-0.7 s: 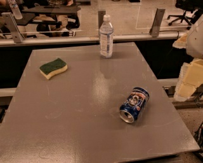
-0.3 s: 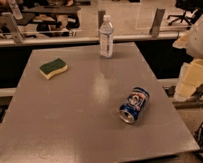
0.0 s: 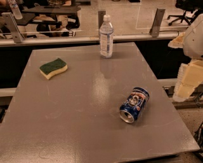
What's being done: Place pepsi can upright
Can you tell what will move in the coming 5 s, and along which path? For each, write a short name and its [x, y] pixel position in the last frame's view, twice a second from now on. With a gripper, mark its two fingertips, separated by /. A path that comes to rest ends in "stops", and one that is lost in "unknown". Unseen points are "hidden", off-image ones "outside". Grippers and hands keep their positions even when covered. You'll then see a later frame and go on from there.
blue Pepsi can: [134, 105] [134, 105] [134, 105] [134, 105] [134, 105] [134, 105] [134, 104] [135, 100] [140, 90] [144, 81] [142, 79]
robot gripper: [168, 46]/[177, 99] [150, 50]/[170, 105] [135, 60]/[164, 111] [122, 73]/[160, 117] [108, 85]/[155, 122] [107, 92]/[152, 124] [112, 100]/[144, 122] [117, 101]/[137, 117] [123, 85]/[139, 104] [129, 70]/[139, 91] [132, 65]/[135, 87]

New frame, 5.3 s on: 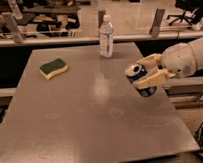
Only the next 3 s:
blue Pepsi can: [141, 80] [140, 81] [140, 82] [139, 83] [138, 83] [138, 84] [138, 85]
robot gripper: [134, 64]/[133, 85] [137, 65]/[133, 84] [140, 67]/[134, 84] [140, 69]/[134, 84] [140, 69]/[134, 84] stops

